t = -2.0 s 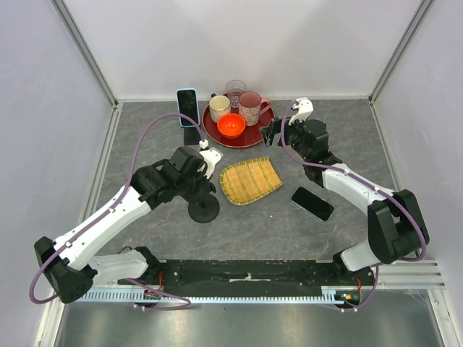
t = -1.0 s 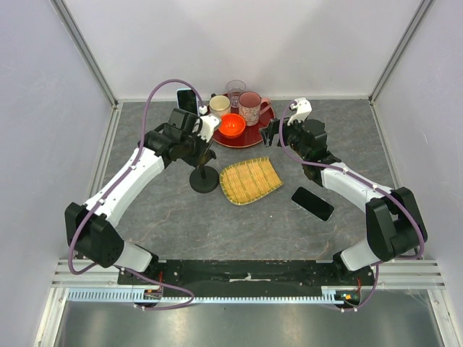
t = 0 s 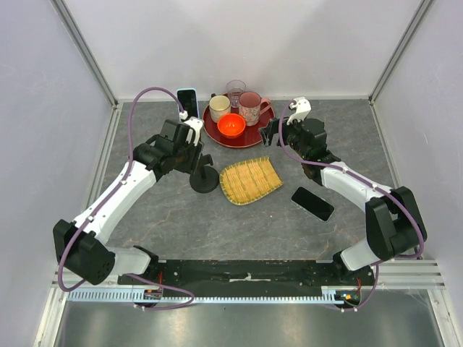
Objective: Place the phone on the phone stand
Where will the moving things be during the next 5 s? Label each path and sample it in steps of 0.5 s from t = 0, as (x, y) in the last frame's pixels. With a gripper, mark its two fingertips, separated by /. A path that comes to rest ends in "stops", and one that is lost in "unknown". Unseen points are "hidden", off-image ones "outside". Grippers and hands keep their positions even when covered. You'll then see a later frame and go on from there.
black phone: (313, 204) (313, 204) (313, 204) (313, 204) (313, 204) (313, 204) (313, 204) (313, 204) (312, 204) (312, 200) (311, 176)
robot's left gripper: (183, 161)/(196, 166) (177, 157)/(197, 163) (184, 137)/(205, 143) (192, 145)/(212, 153) (209, 153)/(226, 164) (216, 160)/(231, 173) stops
robot's right gripper: (260, 130)/(281, 124) (260, 131)/(281, 125) (270, 167)/(293, 158) (305, 179)/(326, 165) (300, 198)/(315, 182) (305, 208)/(315, 191) (309, 213)/(319, 194) (308, 212)/(316, 197) (308, 213)/(316, 197) (306, 210)/(314, 194) (302, 176)/(320, 164)

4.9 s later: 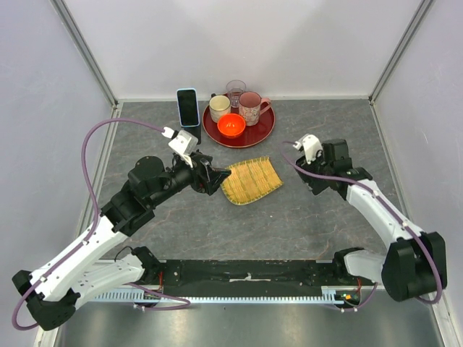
black phone: (313, 177) (301, 168) (280, 167) (261, 167) (246, 168) (245, 167) (249, 173) (252, 179) (250, 177) (247, 175) (244, 170)
robot's left gripper: (214, 158)/(230, 170) (216, 159)/(233, 171) (233, 165)/(247, 180) (227, 165)/(243, 177) (236, 173)/(241, 178) (236, 173)/(237, 174) (238, 180)/(238, 180) (241, 184)/(241, 184) (236, 184)/(236, 184) (234, 182)/(234, 183) (231, 173)/(235, 187)
robot's right gripper: (304, 179)/(320, 167) (307, 139)/(326, 147) (280, 156)/(289, 174) (251, 162)/(259, 180) (243, 159)/(250, 177) (241, 158)/(256, 172) (269, 173)/(280, 161) (267, 187)/(266, 175) (251, 178)/(250, 171) (254, 171)/(254, 166) (251, 164)/(251, 162)

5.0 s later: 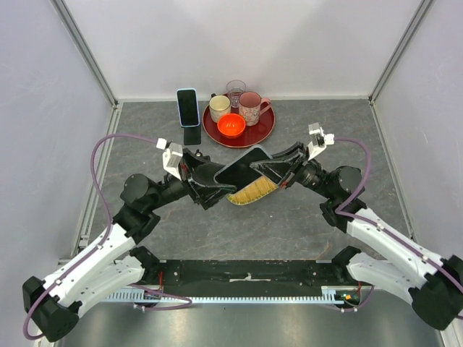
black phone: (243, 169) (304, 135) (265, 160) (234, 153) (222, 150) (220, 150) (220, 149) (221, 162) (200, 169) (193, 178) (194, 175)
robot's left gripper: (228, 167)/(235, 185) (192, 151)/(206, 152) (186, 161)/(198, 162) (187, 165)/(195, 166) (190, 167)/(195, 167) (188, 162)/(191, 163) (189, 160)/(189, 160) (189, 159)/(189, 159) (192, 159)/(192, 159) stops
robot's right gripper: (252, 160)/(252, 159) (309, 128)/(312, 128) (258, 152)/(260, 150) (228, 150)/(228, 147) (219, 145)/(219, 142) (216, 144)/(217, 141) (218, 144)/(218, 141) (219, 157)/(219, 154) (201, 170)/(200, 167) (189, 179)/(188, 176) (193, 172)/(192, 170)

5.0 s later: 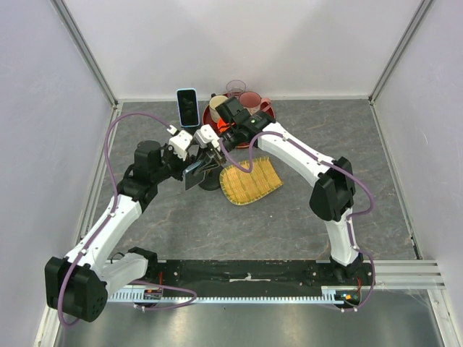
black phone: (195, 174) (192, 176) (190, 178) (190, 180) (193, 179) (195, 173) (197, 172) (195, 166) (187, 168) (187, 158) (190, 150)
black round-base phone stand: (208, 172) (208, 172) (208, 172) (208, 173) (208, 174) (208, 174) (208, 174) (202, 174) (195, 176) (195, 169) (200, 163)
robot's left gripper: (192, 160)/(192, 160) (191, 160)/(191, 160) (192, 161)/(192, 161) (195, 163)/(195, 163) (195, 164)/(195, 164) (194, 163)/(194, 163) (194, 162)/(194, 162) (183, 161)/(183, 161) (169, 164)/(169, 164) (162, 171)/(166, 169) (148, 175)/(162, 170)
robot's right gripper: (193, 172)/(192, 170) (191, 171)/(189, 168) (185, 177)/(184, 174) (188, 179)/(186, 176) (192, 176)/(191, 174) (194, 172)/(192, 170) (196, 169)/(195, 167) (197, 160)/(196, 157) (186, 158)/(187, 156) (185, 152)/(187, 150) (190, 148)/(200, 138)

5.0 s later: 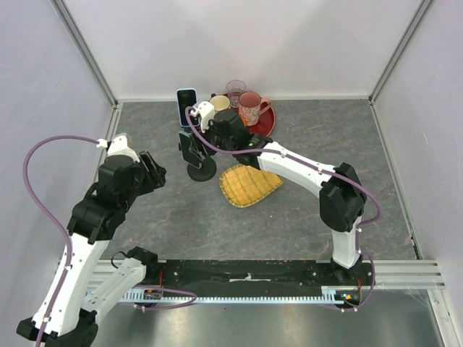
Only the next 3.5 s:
black phone: (190, 149) (197, 150) (199, 148) (199, 148) (193, 148) (179, 133) (162, 114) (161, 113)
black round-base phone stand: (200, 163) (201, 162) (201, 162) (201, 162) (195, 163) (181, 148) (165, 129) (164, 127)
robot's left gripper: (149, 174)/(164, 169) (175, 150)/(198, 150) (187, 141)/(210, 145) (185, 140)/(209, 142) (183, 141)/(204, 141) (140, 133)/(161, 130) (149, 106)/(168, 103) (146, 103)/(168, 99)
robot's right gripper: (191, 148)/(202, 138) (216, 138)/(229, 126) (231, 126)/(244, 115) (230, 127)/(244, 117) (231, 127)/(245, 117) (232, 126)/(246, 116) (237, 124)/(251, 115) (237, 124)/(255, 114)

